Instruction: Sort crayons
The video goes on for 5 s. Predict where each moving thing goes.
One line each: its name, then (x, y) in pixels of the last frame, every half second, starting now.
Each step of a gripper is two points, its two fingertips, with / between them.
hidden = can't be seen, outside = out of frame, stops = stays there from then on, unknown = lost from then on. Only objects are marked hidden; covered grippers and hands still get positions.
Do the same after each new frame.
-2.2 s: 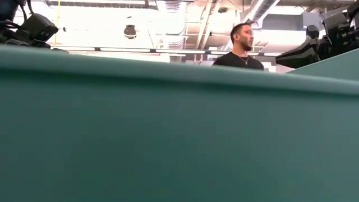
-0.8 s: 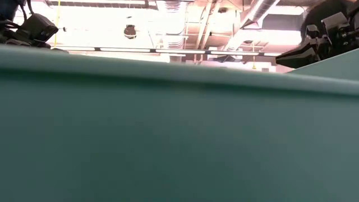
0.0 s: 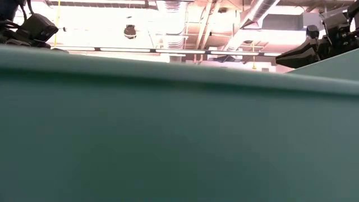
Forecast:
robot's right gripper: (277, 67)/(277, 64) (277, 67)/(277, 64) (277, 67)/(277, 64) (277, 67)/(277, 64) (277, 67)/(276, 64) (279, 60)/(278, 58) (281, 37)/(280, 39) stops

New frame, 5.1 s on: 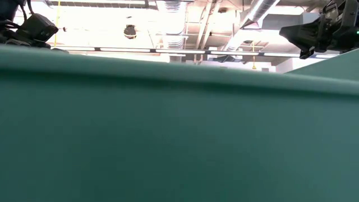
robot's right gripper: (281, 37)/(280, 39) (281, 39)/(280, 41) (281, 42)/(279, 43) (279, 37)/(278, 40) (263, 27)/(261, 31) (252, 70)/(251, 68) (265, 120)/(260, 116) (274, 138)/(267, 134) (275, 142)/(272, 140) (275, 140)/(275, 140) (259, 122)/(259, 122)

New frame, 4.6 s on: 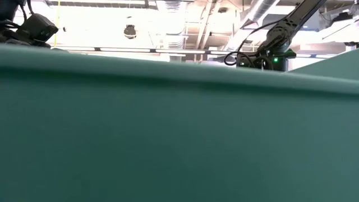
robot's left gripper: (82, 76)/(78, 77) (82, 76)/(78, 77) (82, 76)/(78, 77) (82, 76)/(78, 77) (82, 76)/(78, 77) (82, 76)/(78, 77) (82, 76)/(78, 77) (82, 76)/(78, 77) (83, 75)/(78, 77) (87, 62)/(84, 63) (88, 43)/(83, 40)
robot's right gripper: (274, 138)/(274, 138) (259, 118)/(259, 118) (301, 100)/(301, 100) (354, 97)/(354, 97) outside outside/(358, 112) (349, 97)/(332, 95) (299, 83)/(287, 82) (286, 75)/(274, 74) (283, 73)/(271, 73) (312, 72)/(298, 76)

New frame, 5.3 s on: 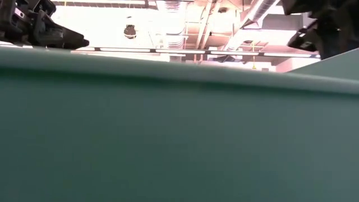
robot's left gripper: (88, 43)/(84, 39) (94, 61)/(88, 58) (82, 86)/(73, 83) (67, 87)/(54, 84) outside outside outside outside outside stops
robot's right gripper: (350, 81)/(334, 86) (348, 87)/(330, 92) (326, 89)/(311, 92) (325, 90)/(309, 92) (313, 89)/(299, 90) (302, 82)/(289, 84) (296, 75)/(283, 78) stops

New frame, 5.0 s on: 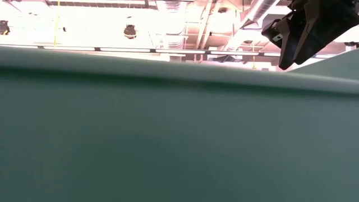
teal crayon: hidden hidden (7, 25) (102, 20) hidden (55, 2) hidden hidden hidden hidden hidden
robot's left gripper: outside outside (13, 0)/(13, 0) outside outside outside outside outside outside outside outside
robot's right gripper: (296, 73)/(283, 77) (297, 74)/(283, 77) (311, 73)/(294, 76) outside outside outside outside outside outside outside outside

